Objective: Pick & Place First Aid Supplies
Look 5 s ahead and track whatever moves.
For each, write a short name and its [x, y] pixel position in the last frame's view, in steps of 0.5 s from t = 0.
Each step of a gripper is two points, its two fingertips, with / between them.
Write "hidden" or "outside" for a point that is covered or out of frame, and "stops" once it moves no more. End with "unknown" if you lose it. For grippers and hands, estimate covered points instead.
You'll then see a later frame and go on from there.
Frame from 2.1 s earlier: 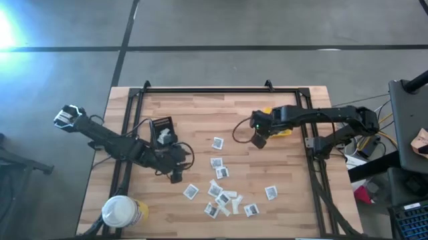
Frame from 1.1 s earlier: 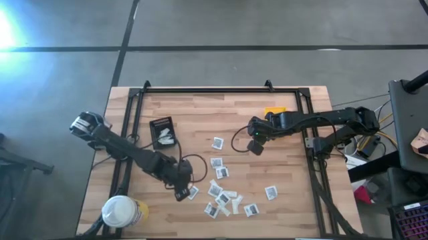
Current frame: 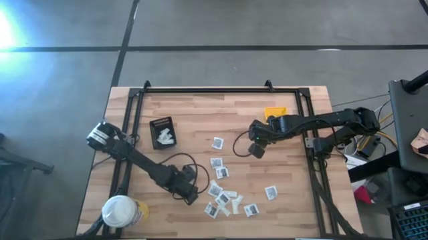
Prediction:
square white wipe packet: hidden hidden hidden [195, 179] [203, 172] [212, 166] [219, 159] [222, 153] [222, 148] stops
robot's left gripper: [185, 184]/[189, 189] [183, 183]/[185, 186] [185, 184]/[185, 184] [192, 174]/[192, 174] [202, 167]/[202, 167] [213, 163]/[213, 163] [218, 156]/[218, 156] [222, 150]/[222, 150] [222, 145]/[222, 145] stops
robot's right gripper: [256, 140]/[258, 138] [256, 140]/[257, 138] [256, 141]/[257, 139] [247, 157]/[248, 155] [244, 168]/[244, 166] [241, 177]/[241, 175] [235, 171]/[235, 169] [230, 165]/[230, 159] [226, 153]/[229, 145] [227, 147]/[227, 146] [227, 150]/[227, 150]

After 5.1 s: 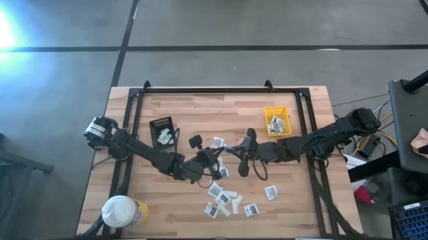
square white wipe packet: [223, 147] [228, 152] [245, 137] hidden hidden hidden [278, 123] [279, 123] [280, 125] hidden [282, 125]
robot's left gripper: [223, 146]/[223, 146] [220, 146]/[220, 146] [218, 147]/[218, 147] [219, 151]/[219, 151] [219, 151]/[219, 152] [219, 152]/[219, 152] [218, 153]/[218, 153] [218, 156]/[219, 157] [217, 155]/[220, 162] [215, 179]/[214, 185] [208, 176]/[208, 183]
robot's right gripper: [227, 151]/[227, 151] [229, 154]/[229, 154] [246, 141]/[246, 141] [264, 115]/[264, 115] [273, 115]/[273, 115] [275, 121]/[275, 121] [279, 122]/[280, 121] [278, 121]/[281, 118] [274, 130]/[276, 128] [263, 142]/[264, 140] [256, 149]/[257, 147]

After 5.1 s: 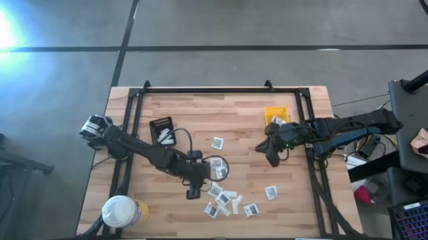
robot's left gripper: [206, 176]/[206, 183] [209, 183]/[208, 189] [213, 176]/[213, 182] [214, 172]/[213, 179] [213, 176]/[211, 182] [214, 177]/[212, 182] [212, 176]/[211, 181] [214, 175]/[212, 180] [212, 175]/[211, 178] [211, 175]/[211, 176] [208, 174]/[208, 174]
robot's right gripper: [256, 150]/[256, 149] [250, 158]/[251, 156] [250, 162]/[250, 160] stops

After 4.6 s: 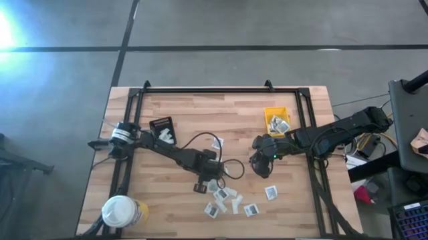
white wrapped bandage strip: [213, 180] hidden hidden hidden [167, 139] [166, 137] stops
robot's left gripper: [210, 175]/[210, 175] [208, 172]/[208, 172] [191, 152]/[191, 152] [170, 137]/[170, 137] [160, 132]/[160, 132] [159, 133]/[159, 133] [158, 133]/[161, 135] [163, 131]/[168, 135] [182, 148]/[184, 153] [186, 164]/[188, 170] [183, 162]/[184, 168]
robot's right gripper: [250, 162]/[250, 160] [250, 164]/[251, 161] [250, 164]/[251, 162] [250, 162]/[251, 160] [242, 164]/[242, 162] [231, 169]/[231, 167] [222, 178]/[222, 175] [226, 178]/[225, 175] [228, 178]/[227, 176] [229, 174]/[229, 172] [227, 177]/[226, 173]

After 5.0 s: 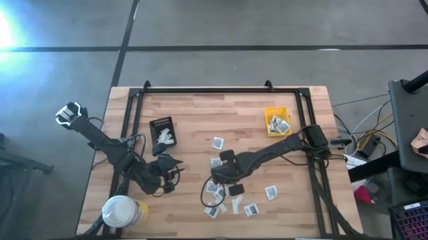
square white wipe packet: hidden hidden hidden hidden [225, 165] [231, 155] [243, 136] [263, 118] hidden hidden hidden
robot's right gripper: [227, 177]/[226, 173] [228, 180]/[227, 175] [228, 178]/[227, 176] [228, 176]/[228, 176] [230, 174]/[230, 174] [235, 163]/[235, 163] [246, 140]/[246, 140] [268, 121]/[268, 121] [279, 125]/[279, 125] [276, 127]/[276, 127] [275, 126]/[275, 126]

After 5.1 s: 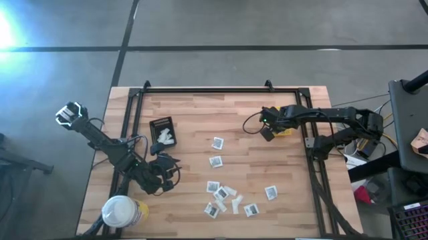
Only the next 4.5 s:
robot's left gripper: [180, 161]/[182, 167] [180, 161]/[182, 167] [181, 162]/[183, 168] [182, 158]/[184, 166] [191, 159]/[192, 169] [197, 168]/[198, 177] [207, 145]/[208, 154] [210, 138]/[209, 147] [211, 141]/[210, 149] [216, 143]/[214, 151]
robot's right gripper: [275, 126]/[275, 126] [274, 126]/[277, 123] [268, 128]/[272, 125] [263, 143]/[266, 140] [251, 156]/[253, 153] [248, 160]/[249, 158] stops

